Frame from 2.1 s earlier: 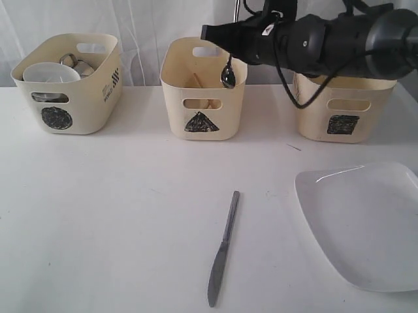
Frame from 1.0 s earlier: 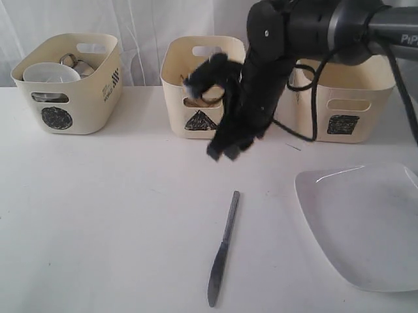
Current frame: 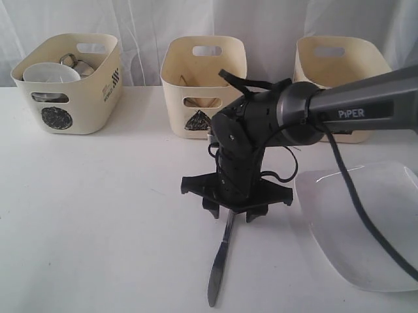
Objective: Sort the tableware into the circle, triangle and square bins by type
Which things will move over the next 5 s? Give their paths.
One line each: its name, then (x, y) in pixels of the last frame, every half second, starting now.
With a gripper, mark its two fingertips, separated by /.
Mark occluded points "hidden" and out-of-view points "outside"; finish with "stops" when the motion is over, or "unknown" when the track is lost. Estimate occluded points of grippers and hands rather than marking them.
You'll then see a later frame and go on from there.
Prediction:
metal table knife: (223, 249) (228, 251) (227, 195) (225, 124) (222, 53) (217, 47) (225, 64) hidden hidden hidden hidden
white square plate: (368, 225) (368, 225) (368, 225) (368, 225) (368, 225) (368, 225) (368, 225) (368, 225) (368, 225) (368, 225) (362, 217)
robot's right gripper: (216, 211)/(247, 214) (225, 220)/(238, 222) (208, 181)/(216, 181) (217, 74)/(224, 77) (235, 20)/(240, 24) (230, 14)/(235, 17) (223, 28)/(236, 32) (234, 103)/(248, 97) (303, 242)/(321, 203) (323, 269)/(341, 231) (342, 283)/(353, 254)

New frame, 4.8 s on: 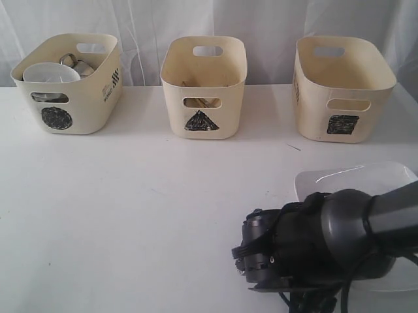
white square plate: (368, 225) (354, 205) (327, 140) (346, 55) (345, 31) (339, 40) (332, 56) (326, 70) (323, 77) stops
robot's right gripper: (327, 290)/(341, 251) (336, 277)/(340, 268) (312, 160)/(316, 158) (326, 30)/(331, 28) outside (306, 6)/(309, 5) (300, 27)/(303, 26) (308, 43)/(310, 42) outside outside outside

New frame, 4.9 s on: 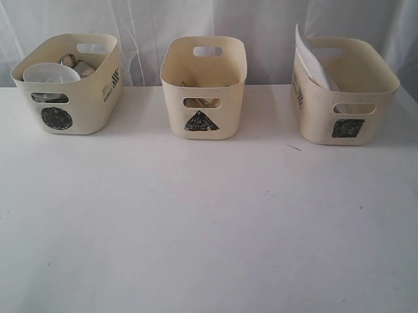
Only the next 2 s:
robot's right gripper: outside outside (412, 256)/(412, 256) stops

